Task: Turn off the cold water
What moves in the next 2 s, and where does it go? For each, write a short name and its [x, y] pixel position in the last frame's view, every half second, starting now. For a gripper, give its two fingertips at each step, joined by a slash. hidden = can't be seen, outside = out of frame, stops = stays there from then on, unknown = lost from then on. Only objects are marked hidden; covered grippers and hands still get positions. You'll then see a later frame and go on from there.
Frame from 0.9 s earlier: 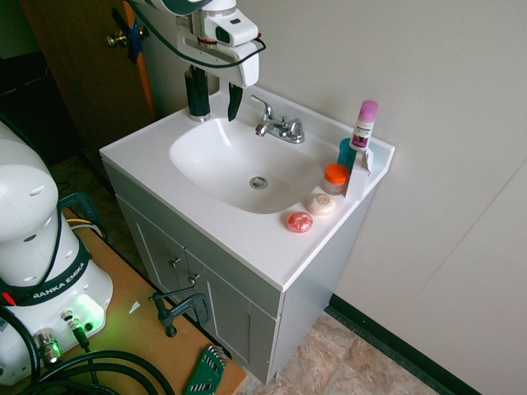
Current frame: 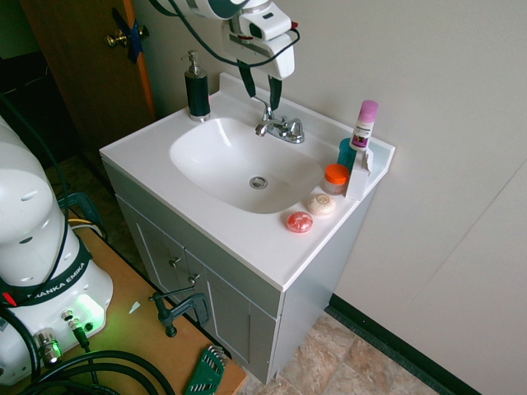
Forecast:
gripper: [275, 106]/[255, 93] [299, 114]/[280, 103] [303, 134]/[284, 123] [317, 140]/[298, 130] [330, 138]/[310, 128]

